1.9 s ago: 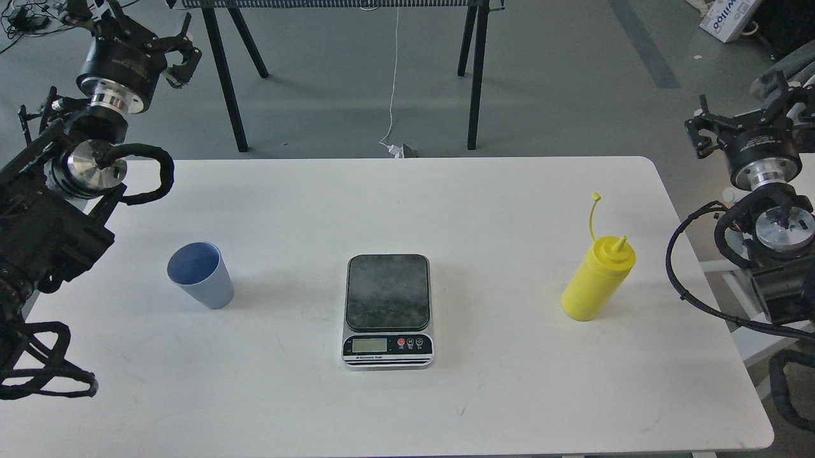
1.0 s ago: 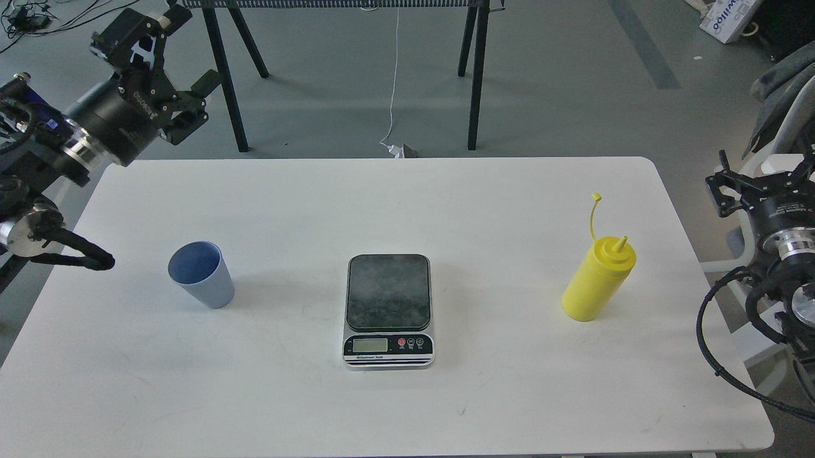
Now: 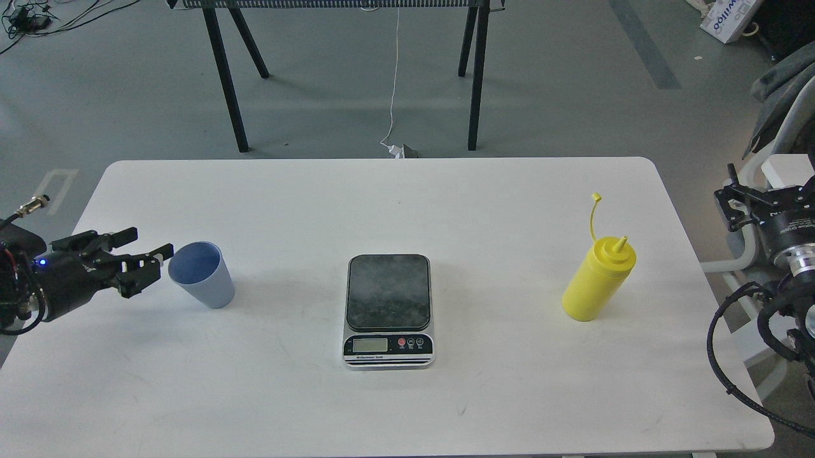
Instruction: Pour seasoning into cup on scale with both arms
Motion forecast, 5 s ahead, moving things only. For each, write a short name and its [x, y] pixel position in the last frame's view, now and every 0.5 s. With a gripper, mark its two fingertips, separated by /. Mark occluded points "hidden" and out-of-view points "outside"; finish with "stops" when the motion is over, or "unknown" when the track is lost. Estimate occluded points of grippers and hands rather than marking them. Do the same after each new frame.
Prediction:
blue plastic cup: [201, 275] [201, 276] [228, 240] [319, 223] [377, 256] [384, 266] stops
robot's left gripper: [175, 254]/[148, 240] [184, 263]/[178, 260] [188, 242]/[187, 242] [317, 193]/[316, 192] [375, 237]/[373, 235] [379, 242]/[376, 238] [383, 246]/[361, 225] [358, 77]/[338, 108] outside/[271, 31] outside/[252, 28] outside/[252, 28]
robot's right gripper: [813, 148]/[738, 164] outside/[745, 165] outside/[746, 169] outside/[761, 173] outside/[792, 164] outside/[797, 163] outside/[797, 163] outside/[773, 205] [710, 286]/[650, 303] [635, 302]/[584, 321] [625, 273]/[574, 288]

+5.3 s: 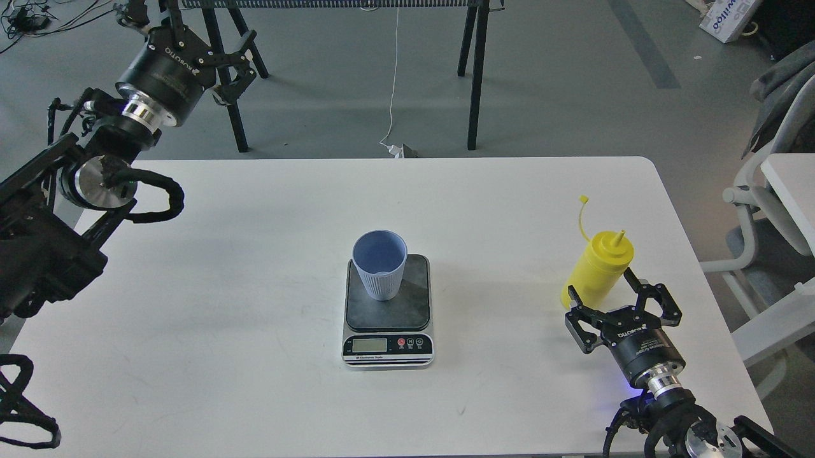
yellow squeeze bottle: [597, 272] [601, 267] [601, 266] [604, 239] [596, 172] [495, 119] [412, 146] [398, 146] [382, 141] [374, 147] [390, 124]
robot's left gripper: outside/[252, 32] outside/[251, 29] outside/[251, 30] outside/[250, 30] outside/[245, 22] outside/[241, 18] outside/[238, 14] outside/[225, 8] outside/[221, 4] outside/[218, 4] outside/[214, 2]
robot's right gripper: [627, 270]/[576, 285] [636, 254]/[584, 266] [625, 247]/[575, 259] [605, 236]/[579, 242] [599, 113]/[576, 128] [456, 106]/[458, 125] [384, 157]/[397, 163] [370, 161]/[384, 163] [359, 163]/[373, 162] [353, 158]/[368, 157] [353, 142]/[370, 142]

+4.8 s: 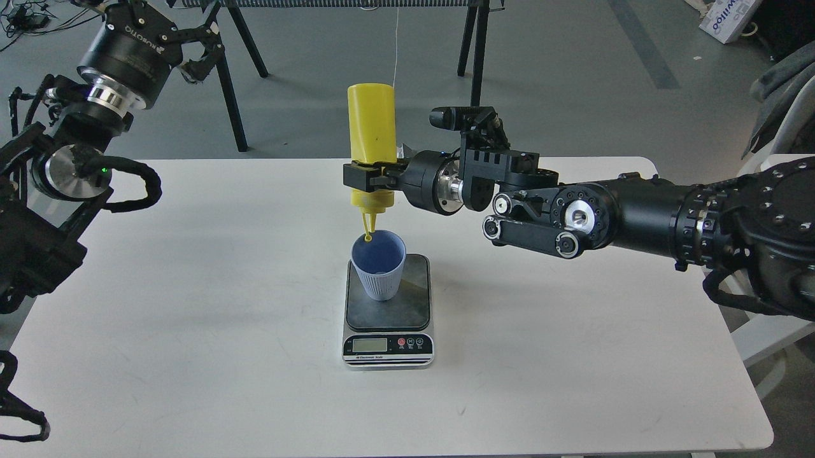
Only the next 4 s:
yellow squeeze bottle: [372, 150] [433, 76] [551, 130] [605, 236] [599, 279] [597, 284] [604, 294] stops
robot's left gripper: outside/[215, 2] outside/[213, 2] outside/[215, 3] outside/[215, 3] outside/[221, 4] outside/[220, 4] outside/[221, 4] outside/[222, 8] outside/[173, 25]
robot's right gripper: [351, 162]/[367, 160] [422, 73]/[434, 86] [558, 120]/[545, 139] [609, 219]/[589, 227] [611, 255]/[581, 264] [620, 260]/[575, 273] [659, 305]/[606, 325] [787, 242]/[719, 261] outside/[747, 91]

